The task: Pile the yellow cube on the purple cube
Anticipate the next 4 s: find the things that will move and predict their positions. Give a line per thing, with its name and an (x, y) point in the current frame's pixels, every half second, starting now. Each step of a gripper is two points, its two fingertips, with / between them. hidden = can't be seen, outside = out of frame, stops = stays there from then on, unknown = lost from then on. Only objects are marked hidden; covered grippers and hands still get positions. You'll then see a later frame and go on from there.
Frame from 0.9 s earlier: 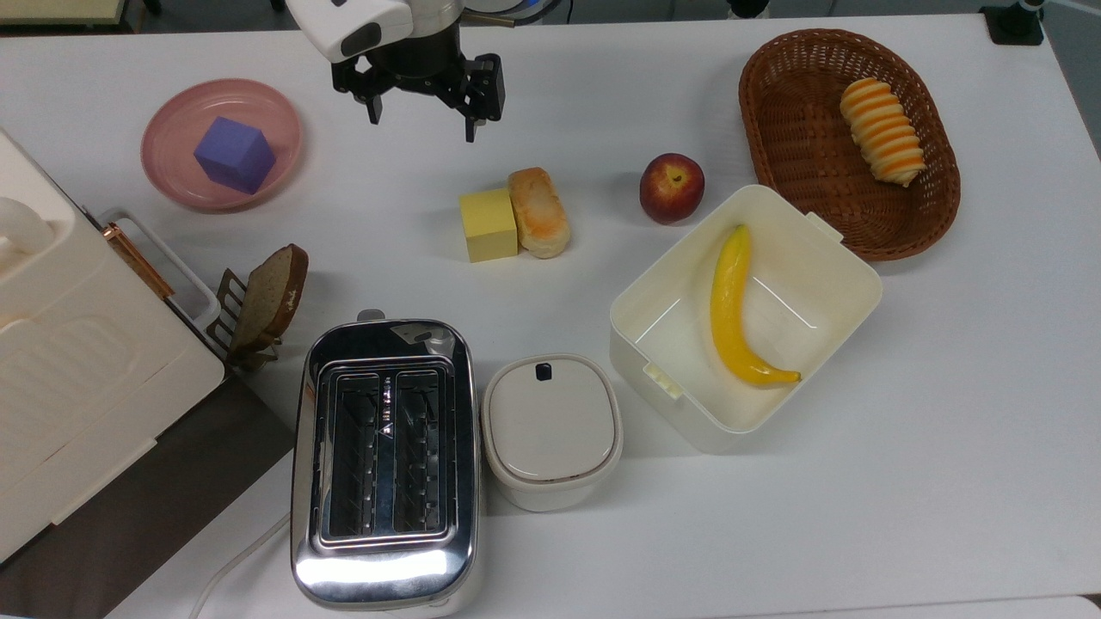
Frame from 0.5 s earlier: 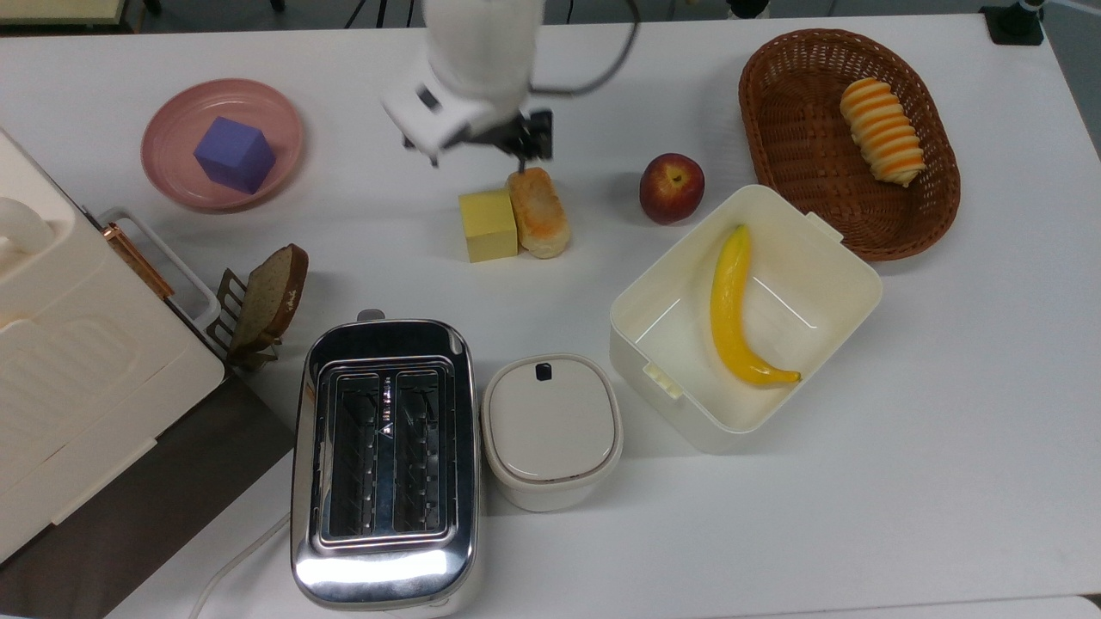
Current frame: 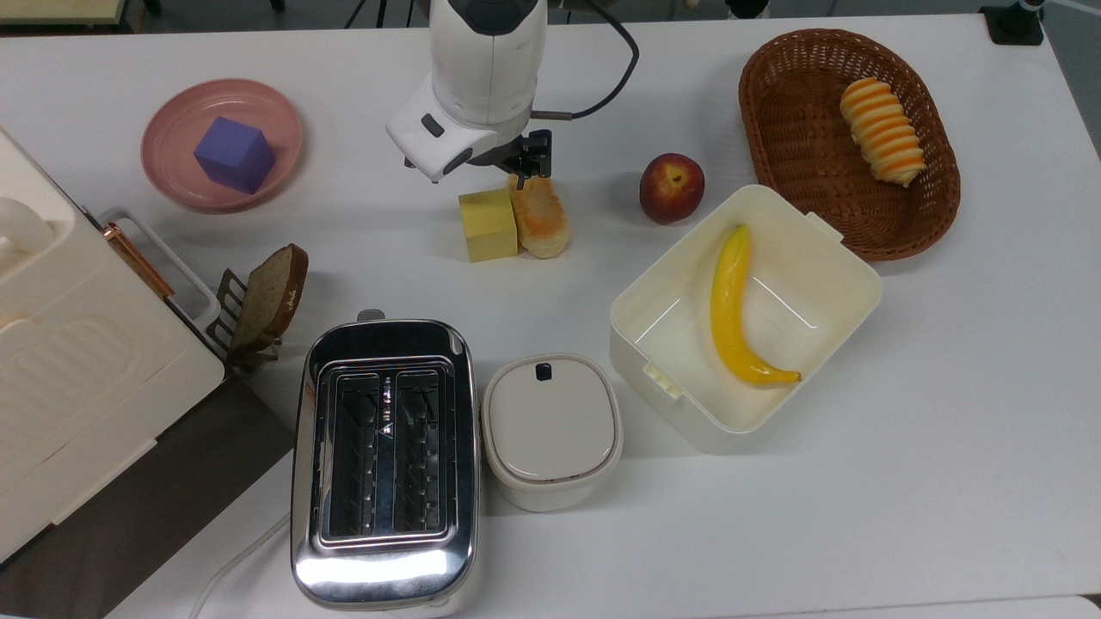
yellow cube: (489, 225) (489, 225) (487, 227) (433, 194) (311, 151) (223, 124) (219, 126) stops
gripper: (440, 174)/(517, 180) (440, 187)/(515, 188) (448, 217)/(515, 218) (435, 202)/(481, 204) (271, 134)/(320, 136) (198, 112)/(243, 111) (179, 106)/(230, 104) (164, 104)/(239, 100) (221, 92)/(306, 91)

